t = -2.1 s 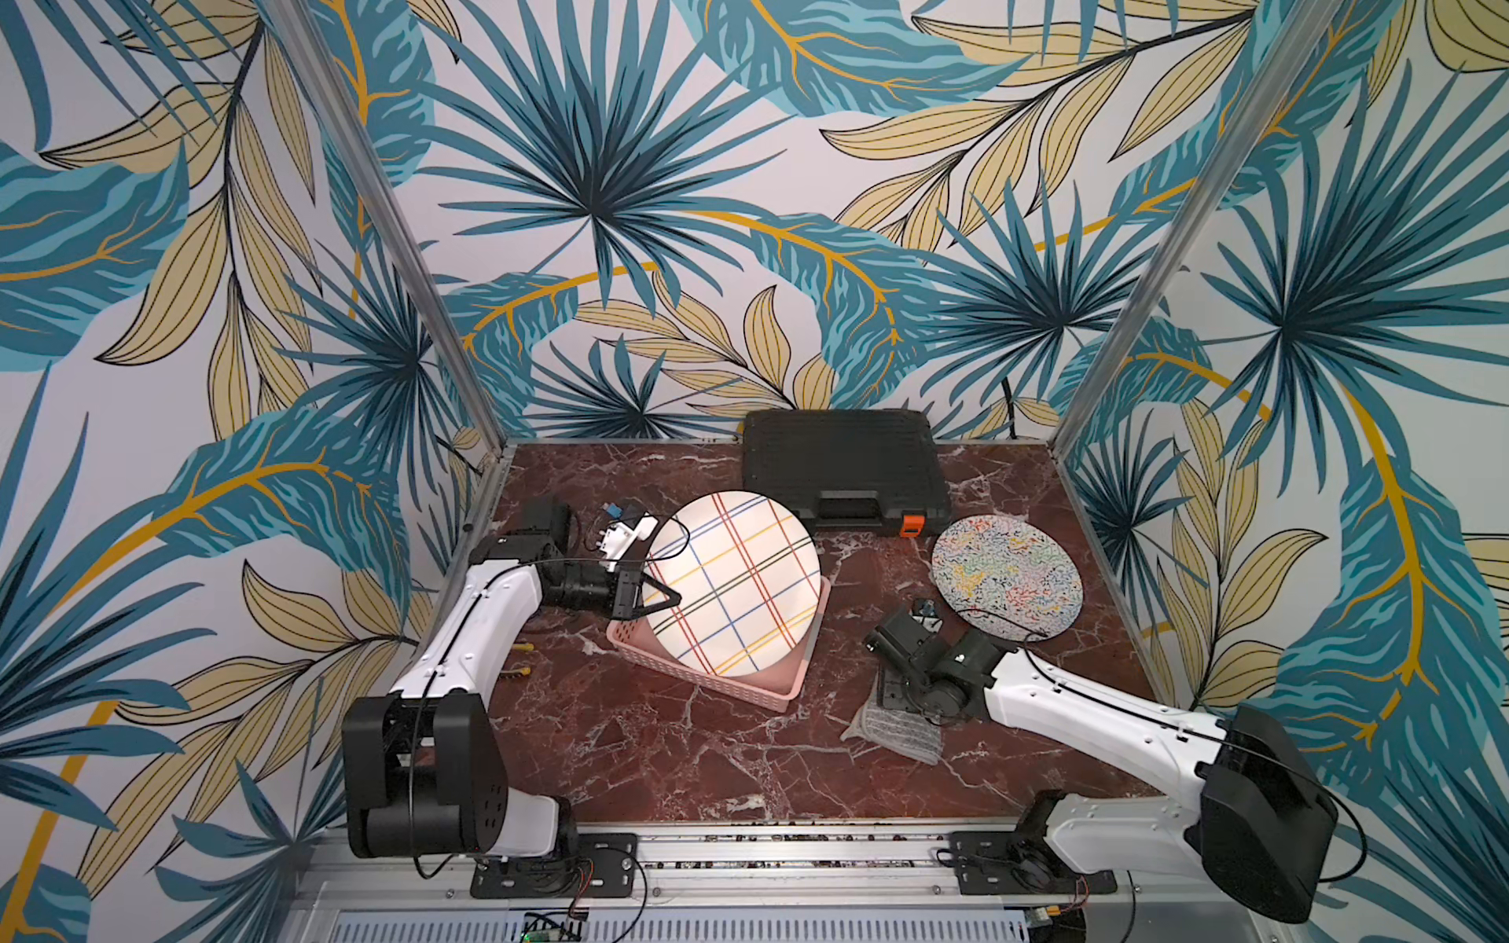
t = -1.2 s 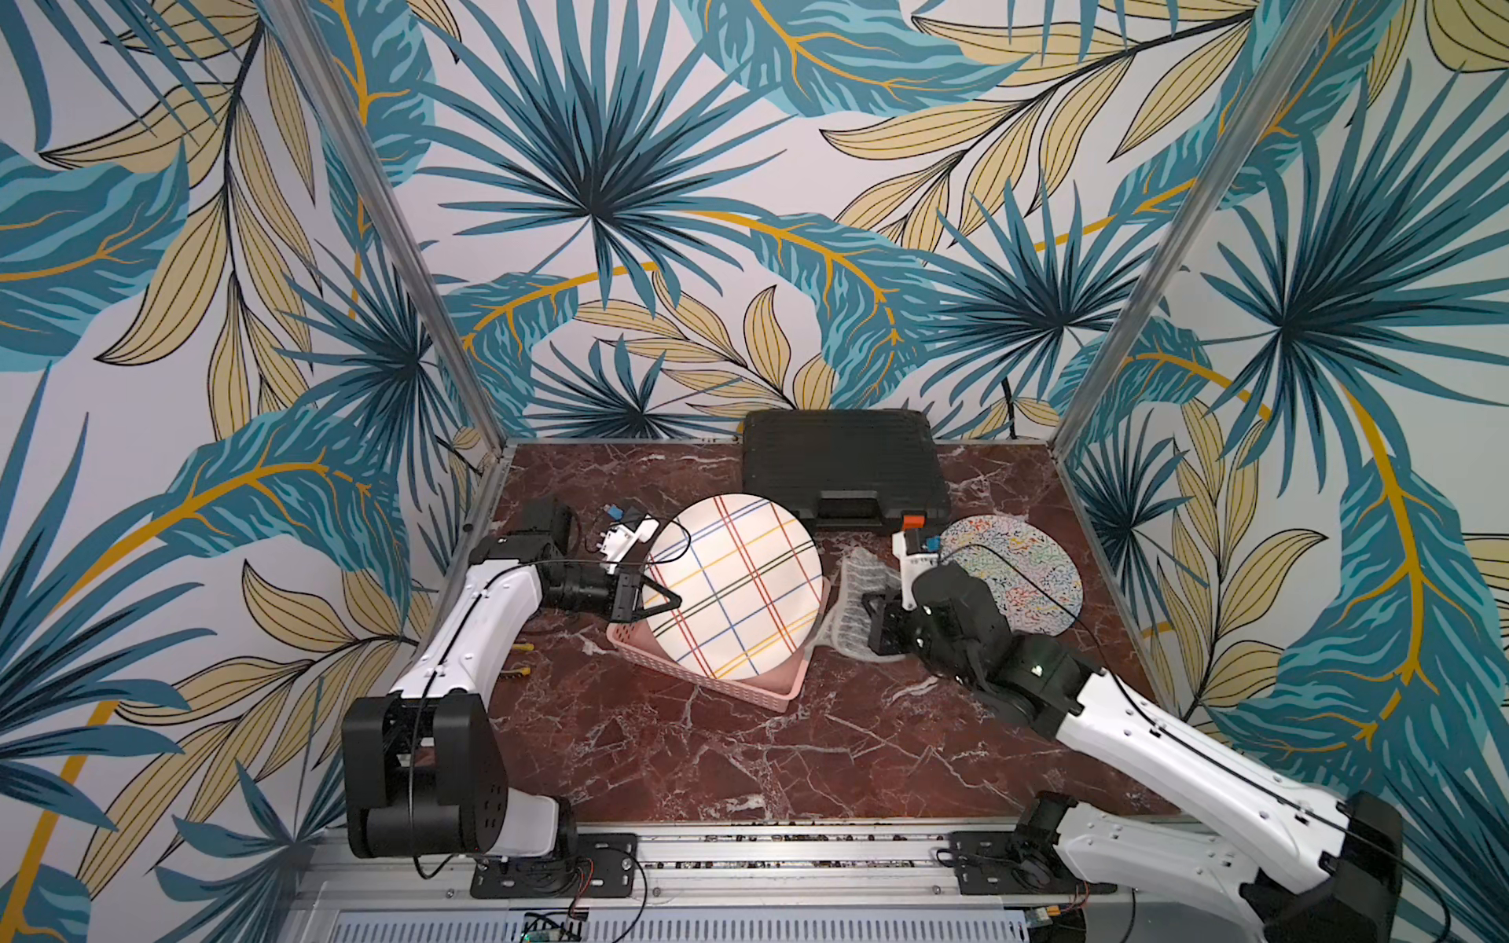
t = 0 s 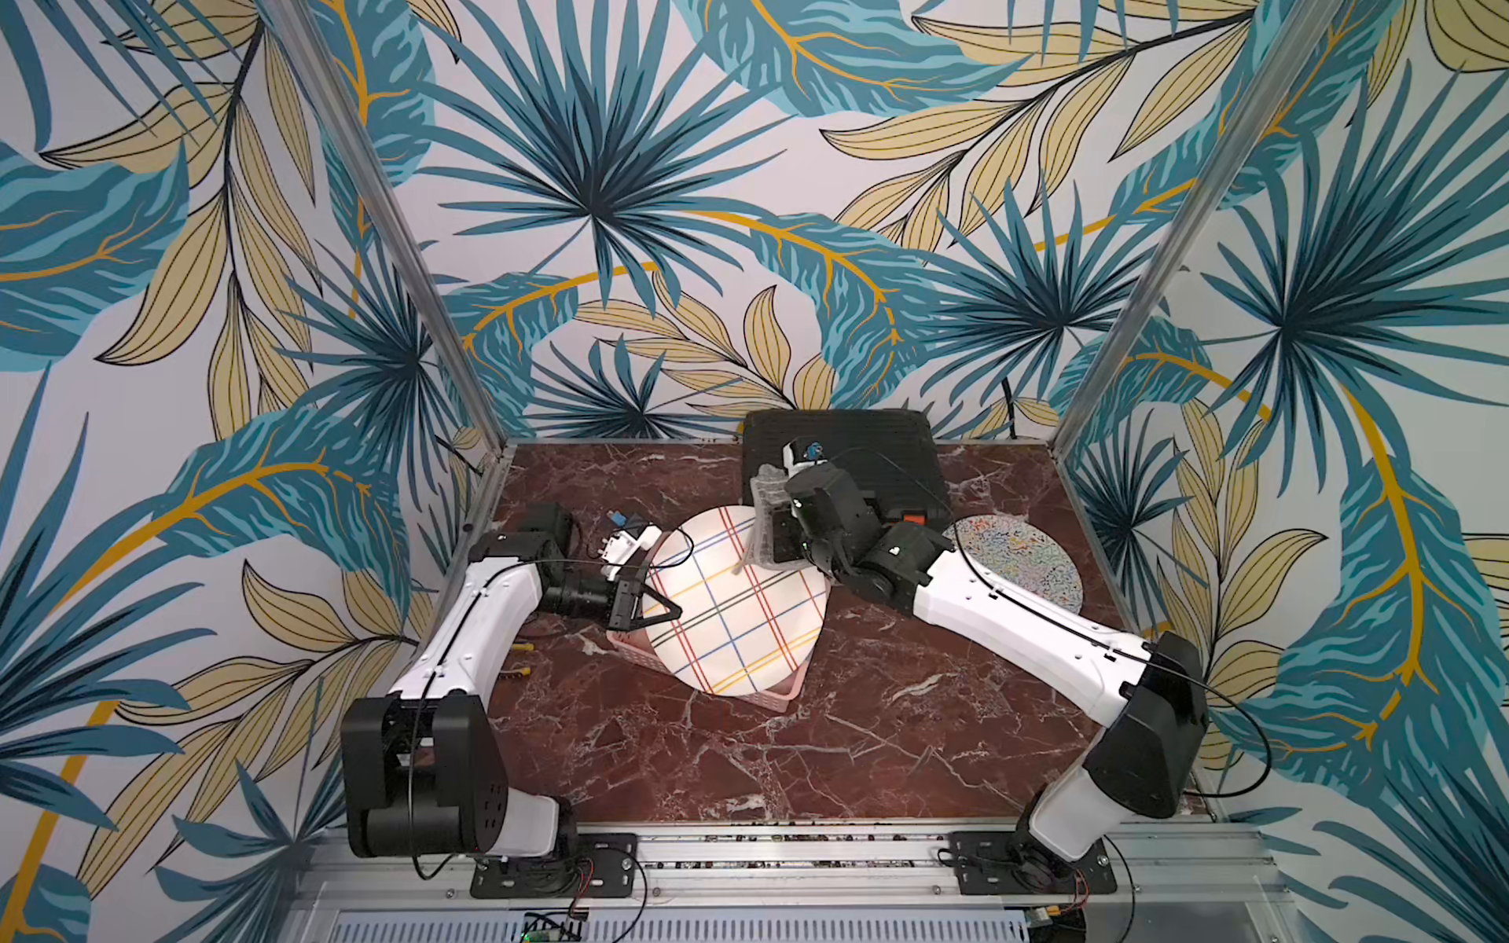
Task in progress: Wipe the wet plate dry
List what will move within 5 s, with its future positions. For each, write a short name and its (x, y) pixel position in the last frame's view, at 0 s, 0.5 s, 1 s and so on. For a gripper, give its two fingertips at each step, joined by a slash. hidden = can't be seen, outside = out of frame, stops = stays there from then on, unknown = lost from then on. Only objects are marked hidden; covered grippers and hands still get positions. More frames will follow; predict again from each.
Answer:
white plaid plate: (736, 599) (733, 599) (733, 599) (732, 599) (733, 597) (730, 596) (727, 588) (725, 574) (739, 593) (760, 625) (771, 630)
grey cloth: (776, 519) (672, 556) (705, 569) (695, 599) (771, 579) (716, 618) (708, 632) (773, 610) (797, 552) (793, 483) (725, 503)
robot's left gripper: (679, 612)/(680, 612) (679, 611)/(680, 612) (679, 610)/(680, 610) (678, 610)/(679, 611) (677, 609)/(678, 610) (676, 610)/(678, 610) (672, 609)/(673, 610) (672, 580)/(673, 581) (675, 595)/(676, 596) (696, 624)/(697, 626) (712, 623)/(713, 626)
robot's right gripper: (776, 513)/(779, 513) (676, 557)/(679, 556) (736, 560)/(739, 560) (669, 583)/(672, 582) (798, 558)/(801, 557) (711, 607)/(714, 605) (679, 636)/(682, 634) (773, 616)/(776, 615) (866, 541)/(869, 541) (828, 449)/(830, 450) (713, 513)/(714, 514)

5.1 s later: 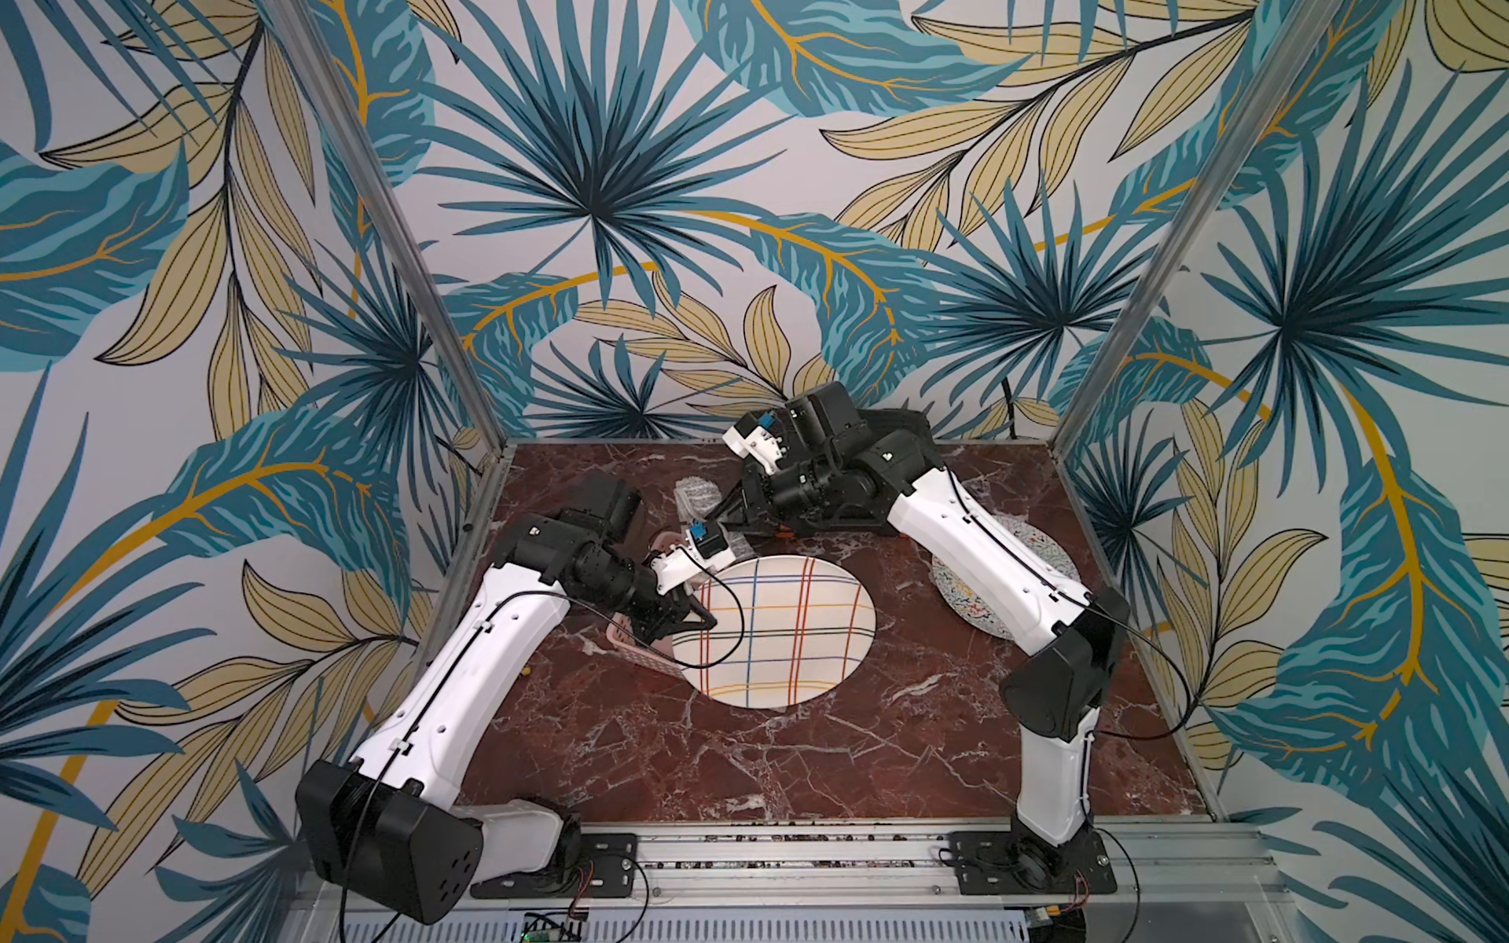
white plaid plate: (773, 629) (776, 625) (767, 613) (757, 589) (746, 573) (738, 566) (738, 549) (739, 529) (735, 514) (733, 506) (732, 499)
grey cloth: (707, 512) (729, 540) (777, 527) (806, 516) (816, 518) (823, 535) (823, 552) (817, 565) (799, 588) (774, 604) (738, 606)
robot's left gripper: (713, 621)/(713, 623) (714, 612)/(715, 615) (710, 603)/(711, 606) (694, 581)/(695, 583) (681, 546)/(683, 548) (676, 530)/(678, 531) (673, 517)/(675, 517) (673, 501)/(674, 501) (670, 493)/(671, 493) stops
robot's right gripper: (707, 525)/(709, 526) (729, 555)/(731, 556) (781, 537)/(783, 537) (803, 527)/(805, 528) (814, 526)/(815, 527) (813, 532)/(814, 533) (811, 537)/(812, 539) (809, 544)/(810, 546) (798, 566)/(800, 566) (781, 585)/(783, 585) (739, 598)/(742, 596)

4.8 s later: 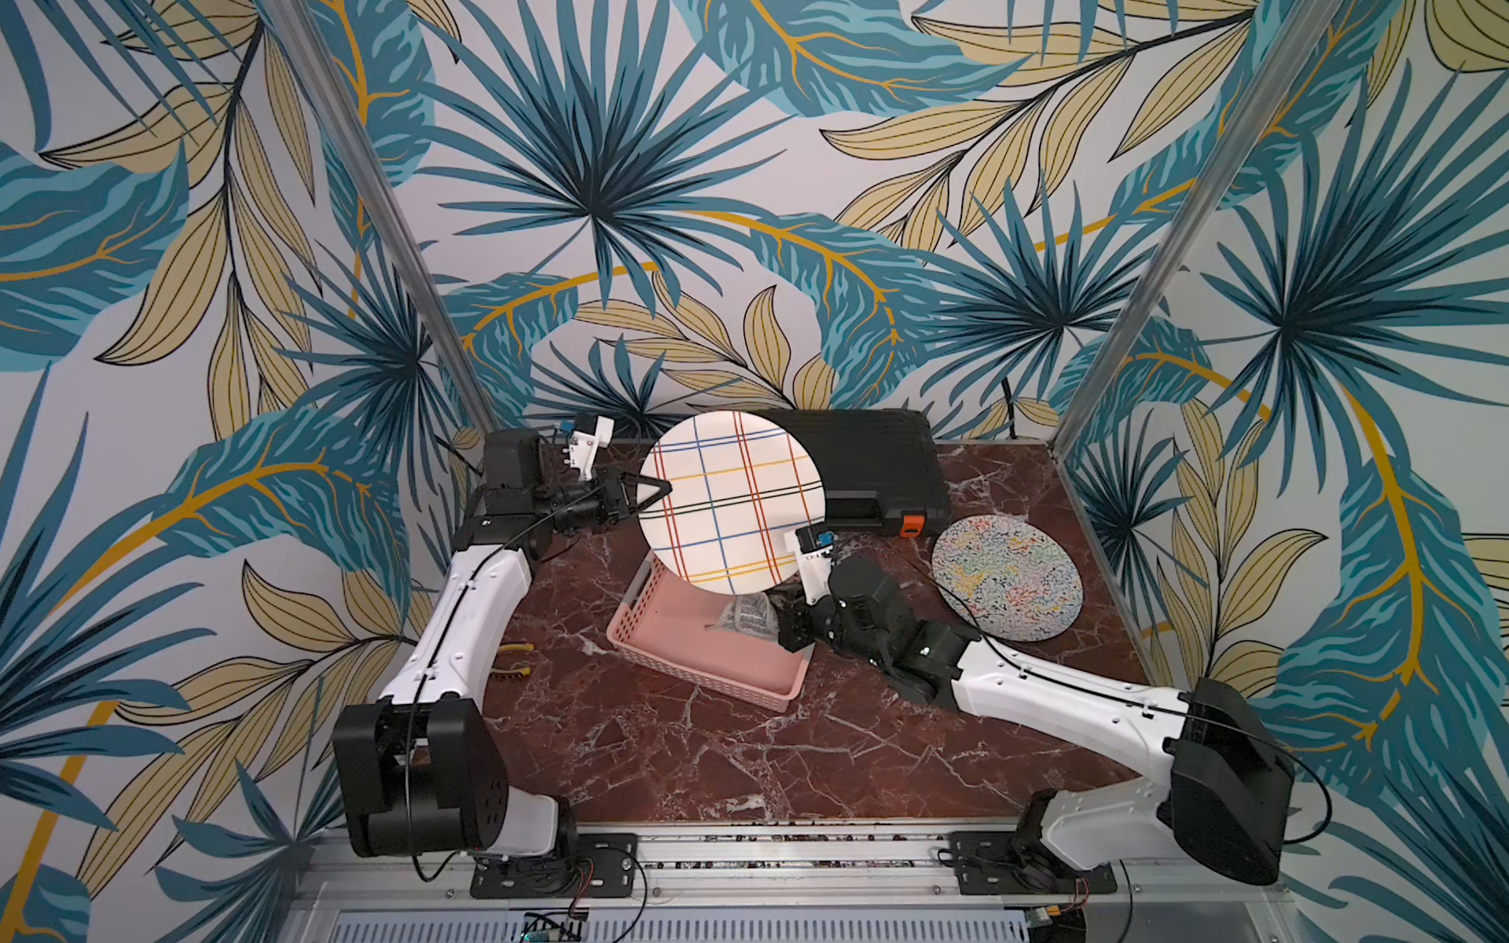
white plaid plate: (731, 502) (732, 495) (733, 490) (737, 495) (738, 507) (736, 515) (736, 516) (738, 519) (754, 534) (776, 549) (814, 533)
grey cloth: (754, 611) (713, 599) (671, 585) (639, 568) (702, 534) (807, 597) (875, 706) (846, 710) stops
robot's left gripper: (668, 487)/(670, 486) (667, 486)/(668, 485) (667, 484)/(668, 483) (673, 491)/(673, 490) (674, 497)/(675, 496) (670, 502)/(672, 501) (670, 502)/(671, 501) (670, 501)/(671, 501) (697, 516)/(698, 516) (711, 523)/(712, 523) (697, 515)/(714, 514)
robot's right gripper: (762, 591)/(765, 590) (723, 589)/(725, 587) (679, 574)/(682, 573) (642, 541)/(645, 540) (691, 540)/(694, 539) (850, 574)/(853, 574) (871, 699)/(882, 700) (843, 642)/(889, 642) (847, 549)/(870, 557) (846, 533)/(852, 536) (860, 525)/(861, 525)

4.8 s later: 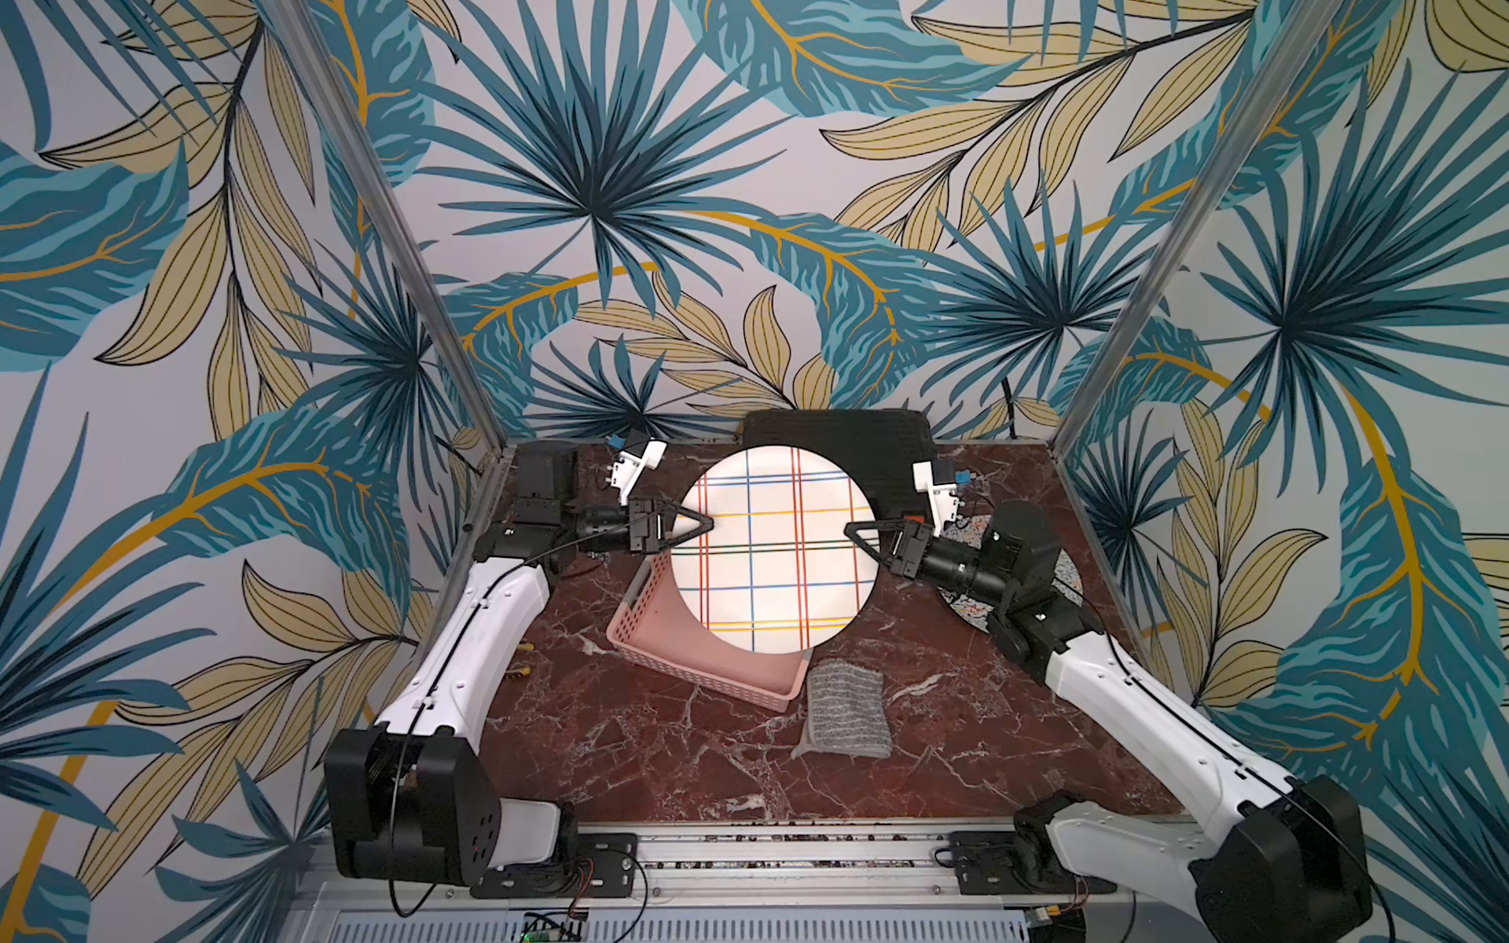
white plaid plate: (776, 549) (889, 500) (1016, 547) (1022, 564) (1016, 566) (1015, 568) (1008, 576) stops
grey cloth: (846, 710) (846, 710) (846, 710) (846, 710) (846, 710) (846, 710) (846, 710) (846, 710) (846, 710) (846, 710) (878, 717)
pink plastic basket: (719, 622) (719, 622) (719, 622) (719, 622) (719, 622) (719, 622) (719, 622) (719, 622) (719, 622) (723, 620) (758, 627)
robot's left gripper: (707, 524)/(713, 523) (646, 507)/(686, 522) (623, 566)/(668, 583) (627, 564)/(671, 581) (630, 564)/(673, 581) (630, 564)/(673, 581) (631, 564)/(673, 582) (631, 564)/(673, 581) (617, 564)/(621, 565) (611, 603)/(613, 604) (644, 627)/(657, 636)
robot's right gripper: (848, 528)/(848, 528) (952, 511)/(953, 513) (1060, 581)/(1060, 583) (1068, 598)/(1068, 600) (1055, 594)/(1055, 597) (1053, 595)/(1053, 600) (1038, 614)/(1042, 637) (1037, 607)/(1052, 659) (1037, 589)/(1062, 640) (971, 570)/(1011, 604) (960, 548)/(1001, 575)

